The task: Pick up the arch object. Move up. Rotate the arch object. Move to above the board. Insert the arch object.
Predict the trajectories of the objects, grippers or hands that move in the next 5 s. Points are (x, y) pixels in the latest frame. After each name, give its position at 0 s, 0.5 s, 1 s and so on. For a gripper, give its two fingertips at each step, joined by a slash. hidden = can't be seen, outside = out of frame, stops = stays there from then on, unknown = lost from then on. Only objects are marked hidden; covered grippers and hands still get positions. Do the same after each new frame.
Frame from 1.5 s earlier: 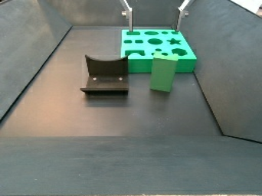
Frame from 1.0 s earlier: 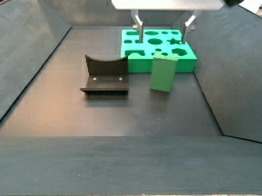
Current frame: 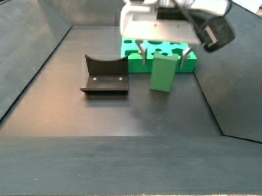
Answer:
green arch block: (164, 72) (164, 71) (164, 71) (165, 67) (166, 52) (169, 30) (171, 14) (172, 9) stops
gripper: (146, 64)/(178, 66) (153, 69)/(167, 71) (155, 68)/(169, 69) (157, 67)/(171, 69) (159, 50)/(174, 51) (160, 28)/(176, 29) (163, 0)/(181, 1) outside outside outside/(178, 0) outside/(174, 0)

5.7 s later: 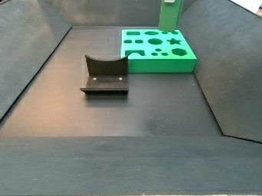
green arch block: (171, 10) (171, 10) (171, 11) (171, 14) (171, 17) (168, 36) (165, 55) (163, 63) (162, 66) stops
gripper: outside outside outside outside (180, 7)/(163, 7) (174, 36)/(159, 36) (170, 56)/(156, 57) (175, 62)/(146, 62) (180, 43)/(148, 42) (180, 39)/(150, 43) (176, 38)/(154, 46)

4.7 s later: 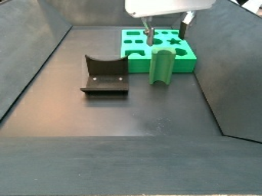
green arch block: (162, 66) (162, 66) (162, 66) (162, 66) (162, 66) (162, 66) (162, 66) (162, 66) (162, 66) (164, 63) (167, 59)
gripper: (179, 39)/(151, 44) (175, 37)/(155, 47) (169, 36)/(161, 49) (164, 35)/(167, 49) (159, 35)/(173, 49) (155, 36)/(178, 48) (151, 38)/(181, 46) (150, 40)/(182, 44) (149, 42)/(182, 42) (149, 58)/(179, 58) (157, 64)/(170, 64)

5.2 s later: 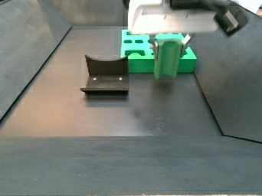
green arch block: (167, 58) (176, 36) (183, 18) (189, 5) hidden hidden hidden hidden (146, 5) (143, 16) (138, 27)
gripper: (160, 58)/(174, 57) (167, 36)/(183, 35) (175, 10)/(192, 9) outside outside outside outside outside outside (137, 14)/(150, 15) (132, 27)/(144, 28)

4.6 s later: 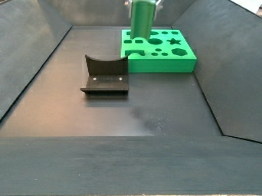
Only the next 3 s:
green arch block: (142, 19) (137, 30) (137, 35) (139, 36) (137, 38) (136, 44) (136, 50)
gripper: (135, 18)/(148, 20) (131, 29)/(143, 30) (128, 34)/(141, 35) (135, 34)/(147, 35) (130, 36)/(142, 36) (130, 45)/(142, 45) (130, 50)/(142, 51)

